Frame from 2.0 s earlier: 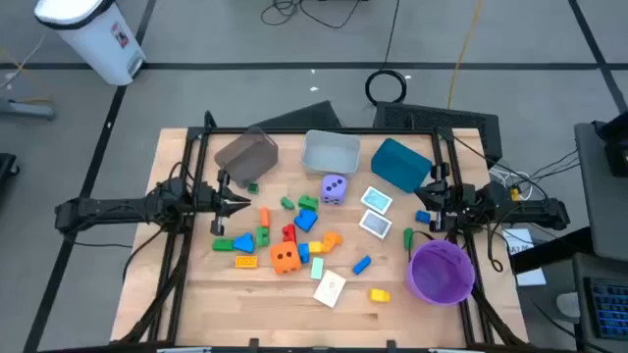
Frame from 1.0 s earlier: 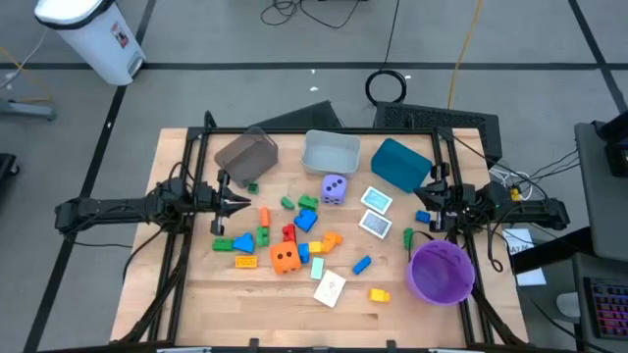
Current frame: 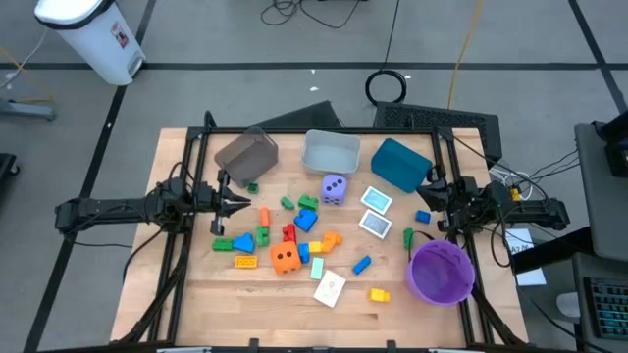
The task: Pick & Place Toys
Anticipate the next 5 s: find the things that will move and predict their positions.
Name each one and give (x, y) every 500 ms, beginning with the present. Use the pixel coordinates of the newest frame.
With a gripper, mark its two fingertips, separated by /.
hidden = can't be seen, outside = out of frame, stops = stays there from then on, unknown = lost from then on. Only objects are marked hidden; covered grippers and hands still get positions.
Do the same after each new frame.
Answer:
robot's left gripper: (252, 202)/(252, 205) (248, 198)/(248, 201) (245, 192)/(245, 195) (262, 194)/(262, 197) (268, 189)/(268, 192) (264, 172)/(265, 174) (266, 167)/(267, 170) stops
robot's right gripper: (413, 192)/(413, 191) (415, 189)/(415, 189) (379, 187)/(379, 187) (344, 192)/(344, 192) (380, 176)/(380, 176) (409, 196)/(411, 193) (416, 223)/(427, 212) (420, 224)/(429, 209) stops

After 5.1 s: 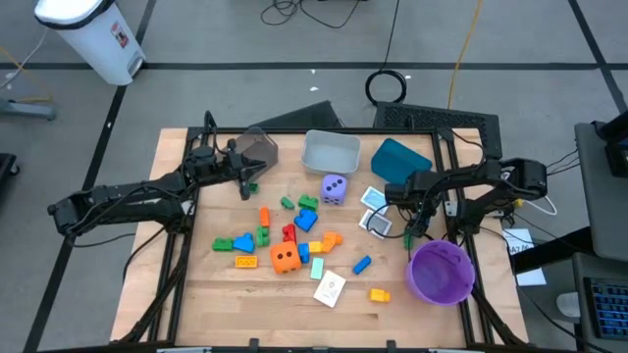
robot's left gripper: (267, 163)/(268, 165) (267, 162)/(268, 165) (267, 162)/(268, 165) (267, 162)/(268, 165) (267, 162)/(268, 165) (267, 162)/(268, 165) (269, 163)/(269, 166) (285, 157)/(285, 159) (317, 166)/(318, 167) (340, 163)/(341, 168) (343, 164)/(347, 174)
robot's right gripper: (423, 226)/(431, 211) (425, 224)/(430, 214) (420, 221)/(425, 211) (412, 222)/(417, 209) (409, 218)/(414, 210) (398, 211)/(402, 204) (370, 196)/(373, 189) (335, 187)/(337, 178) (340, 184)/(341, 175) (344, 178)/(346, 169) (343, 174)/(345, 165)

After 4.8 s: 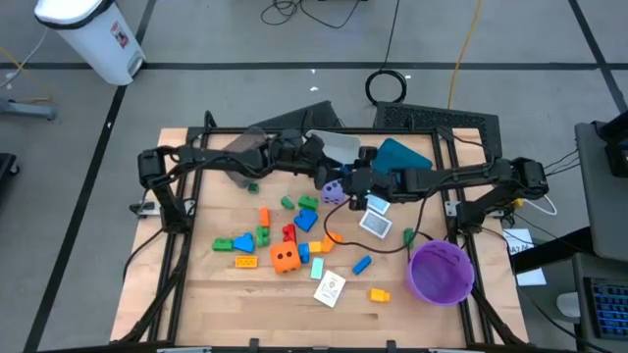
small blue block: (345, 172) (342, 168) hidden (325, 149) (279, 141) hidden hidden (261, 148) stops
robot's left gripper: (343, 166)/(347, 174) (341, 159)/(347, 168) (342, 160)/(344, 164) (334, 152)/(336, 157) (278, 133)/(281, 138) (256, 138)/(259, 143) (256, 138)/(260, 143) (255, 136)/(261, 142) (257, 131)/(263, 137) (284, 174)/(285, 182) (298, 196)/(297, 207)
robot's right gripper: (344, 175)/(346, 166) (339, 173)/(341, 164) (338, 172)/(341, 162) (344, 164)/(348, 150) (348, 176)/(353, 161) (348, 187)/(353, 173) (349, 188)/(354, 175) (349, 188)/(354, 175) (349, 188)/(354, 175) (346, 195)/(351, 183) (362, 203)/(367, 191)

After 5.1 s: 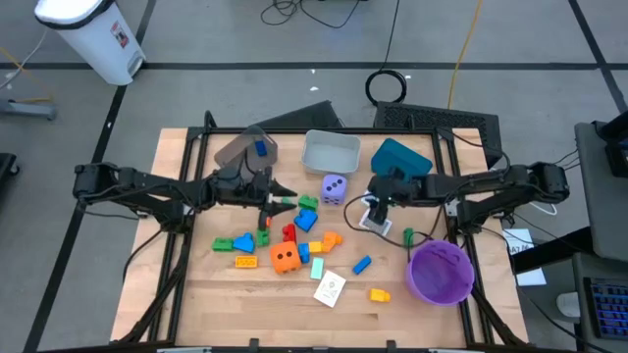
light blue card box: (376, 200) (376, 200) (376, 200) (376, 200) (376, 200) (376, 200) (376, 200) (376, 200) (376, 200) (377, 200) (381, 184)
robot's right gripper: (366, 200)/(372, 188) (370, 202)/(376, 192) (371, 204)/(375, 193) (373, 200)/(373, 197) (370, 204)/(378, 189) (369, 207)/(378, 190) (373, 209)/(382, 192) (374, 210)/(382, 194) (378, 212)/(385, 197) (377, 213)/(383, 198) (369, 211)/(374, 197)

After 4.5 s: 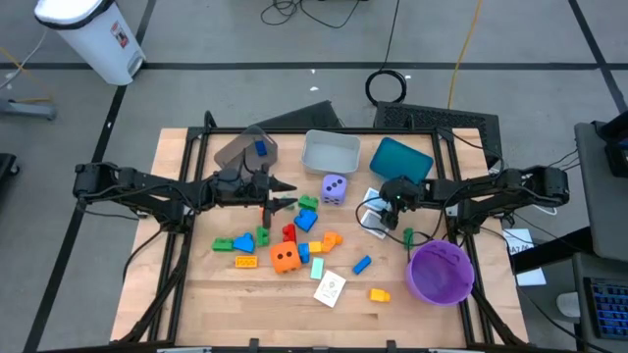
light blue card box: (377, 200) (381, 184) (385, 167) (390, 151) (395, 147) (394, 153) (393, 158) stops
robot's right gripper: (377, 213)/(383, 198) (369, 211)/(374, 197) (371, 190)/(378, 173) (390, 166)/(402, 152) (394, 160)/(406, 148) (394, 164)/(406, 153) (391, 168)/(403, 156) (390, 169)/(403, 156) (390, 167)/(403, 154) (384, 154)/(397, 142) (360, 185)/(362, 168)

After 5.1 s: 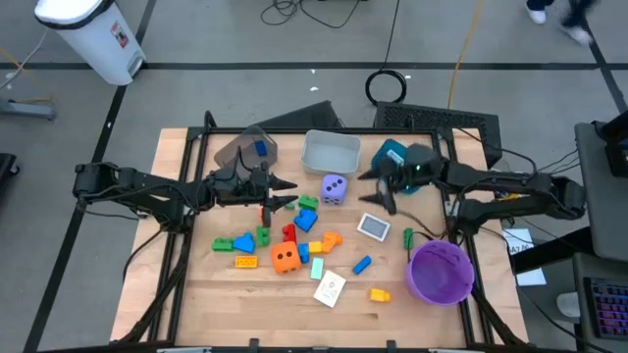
orange shaped block: (332, 240) (332, 240) (332, 240) (332, 240) (332, 240) (331, 240) (330, 240) (330, 240) (329, 238) (331, 215) (330, 209)
robot's left gripper: (298, 186)/(299, 197) (299, 191)/(299, 202) (299, 194)/(299, 206) (299, 198)/(298, 209) (299, 198)/(298, 210) stops
robot's right gripper: (358, 197)/(357, 178) (351, 224)/(351, 203) (339, 231)/(335, 210) (338, 249)/(329, 230) (337, 242)/(333, 222) (337, 239)/(334, 224) (335, 242)/(333, 228) (335, 241)/(333, 232) (335, 240)/(333, 232) (336, 216)/(336, 208) (336, 209)/(336, 202)

